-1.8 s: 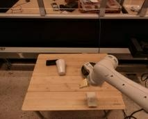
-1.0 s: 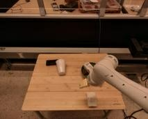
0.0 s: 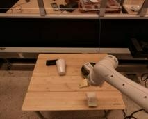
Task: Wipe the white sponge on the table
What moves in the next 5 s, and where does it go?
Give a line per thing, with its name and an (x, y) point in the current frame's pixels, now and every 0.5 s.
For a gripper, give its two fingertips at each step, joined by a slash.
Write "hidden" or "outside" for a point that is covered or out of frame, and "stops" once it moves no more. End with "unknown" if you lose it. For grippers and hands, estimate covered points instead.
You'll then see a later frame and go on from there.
white sponge: (92, 100) (92, 100) (92, 100) (92, 100) (90, 99) (86, 98) (77, 98) (78, 93) (83, 90) (95, 95) (94, 101)
robot's right gripper: (98, 86)/(81, 88) (98, 86)/(81, 88) (101, 92)/(84, 94) (98, 100)/(82, 102) (96, 101)/(84, 102) (87, 97)/(84, 98) (75, 98)/(74, 98) (75, 93)/(74, 93) (86, 90)/(85, 90) (98, 94)/(97, 94) (99, 104)/(98, 104)

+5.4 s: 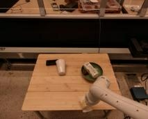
white sponge: (87, 106) (73, 105) (68, 98) (71, 89) (77, 85) (84, 90) (92, 97) (88, 104) (75, 106) (68, 98) (70, 88)
robot's right gripper: (88, 106)/(87, 106) (72, 105)/(71, 106) (67, 97)/(66, 97) (72, 88)/(72, 88) (82, 86)/(81, 86) (94, 87)/(93, 87) (99, 98)/(98, 98) (89, 105)/(88, 105) (76, 105)/(75, 106) (68, 98)/(67, 98) (71, 89)/(70, 89)

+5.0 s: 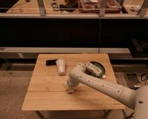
white sponge: (70, 88) (78, 83) (85, 90) (91, 98) (87, 103) (76, 104) (69, 99) (71, 91) (78, 86) (87, 88) (92, 97)
robot's right gripper: (71, 89)/(70, 89) (82, 85)/(81, 85) (95, 90)/(94, 90) (98, 99)/(97, 99) (88, 106)/(87, 106) (75, 104)/(74, 104) (68, 100)/(67, 100) (68, 91)/(68, 92) (79, 86)/(78, 86) (89, 89)/(88, 90) (94, 98)/(93, 98)

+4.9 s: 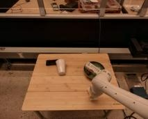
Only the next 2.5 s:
white sponge: (93, 95) (88, 103) (79, 103) (72, 102) (73, 95) (75, 88)
robot's right gripper: (94, 96)/(93, 96) (88, 103)/(87, 104) (77, 107)/(76, 107) (69, 103)/(69, 103) (68, 93)/(67, 94) (76, 86)/(75, 86)

